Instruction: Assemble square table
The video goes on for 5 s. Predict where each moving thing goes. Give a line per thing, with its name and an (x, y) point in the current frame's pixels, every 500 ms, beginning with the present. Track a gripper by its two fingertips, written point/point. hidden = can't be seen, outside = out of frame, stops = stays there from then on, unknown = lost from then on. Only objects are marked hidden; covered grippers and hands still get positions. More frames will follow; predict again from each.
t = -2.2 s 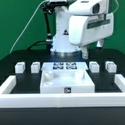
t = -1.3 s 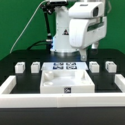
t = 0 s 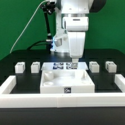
white square tabletop: (67, 82) (67, 82) (67, 82) (66, 82) (66, 82) (65, 82) (81, 82) (91, 84) (95, 84) stops
gripper: (75, 67)/(73, 61) (72, 69)/(70, 63) (68, 75)/(67, 69) (68, 77)/(67, 72) (68, 74)/(67, 74) (68, 74)/(68, 74) (85, 75)/(85, 74) (95, 77)/(95, 76) (95, 78)/(94, 75) (96, 80)/(94, 73) (98, 66)/(101, 62)

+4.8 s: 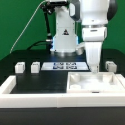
gripper: (95, 73)/(96, 68) (100, 64)/(105, 60) (98, 65)/(105, 61) (101, 62)/(117, 60) (101, 62)/(118, 60) (102, 62)/(119, 61) (103, 61)/(120, 60) (103, 63)/(119, 62) (104, 65)/(120, 64) (108, 65)/(115, 64) (108, 64)/(115, 64)

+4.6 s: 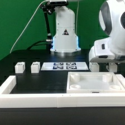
white table leg with tags: (112, 67) (112, 65) (113, 63) (113, 61) (116, 57) (119, 55) (122, 54) (118, 60) (117, 61) (116, 64) (116, 66)
gripper: (108, 65)/(115, 64) (108, 64)/(115, 64) (108, 56)/(115, 56) (109, 59)/(116, 58) (112, 52)/(120, 51) (110, 55)/(118, 54) (116, 51)/outside (113, 58)/(121, 56) (111, 59)/(120, 58) (109, 60)/(118, 59) (109, 64)/(118, 63)

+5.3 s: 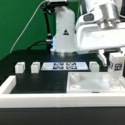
white square tabletop: (95, 84) (95, 84) (93, 84) (92, 84) stops
white table leg with tags: (116, 67) (117, 71) (116, 75) stops
gripper: (109, 65)/(118, 64) (110, 69)/(119, 68) (109, 73)/(118, 72) (109, 73)/(119, 72) (104, 75)/(124, 72) (103, 71)/(124, 68) (104, 66)/outside (105, 69)/outside (106, 70)/outside (106, 70)/outside (112, 69)/(122, 67)

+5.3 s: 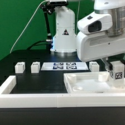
white square tabletop: (93, 84) (95, 84) (97, 84) stops
gripper: (112, 69)/(122, 67) (112, 69)/(123, 68) (115, 67)/(124, 69) (119, 67)/outside (112, 67)/outside (106, 70)/outside (106, 72)/outside (109, 72)/outside (112, 71)/(122, 69) (114, 70)/(124, 71) (117, 69)/(124, 72)

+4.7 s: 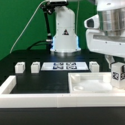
gripper: (115, 69)/(124, 71) (117, 69)/outside (112, 69)/outside (109, 71)/outside (111, 73)/outside (110, 73)/outside (115, 73)/(124, 71) (114, 73)/(124, 72) (113, 72)/(123, 73) (115, 72)/(122, 74) (110, 71)/outside

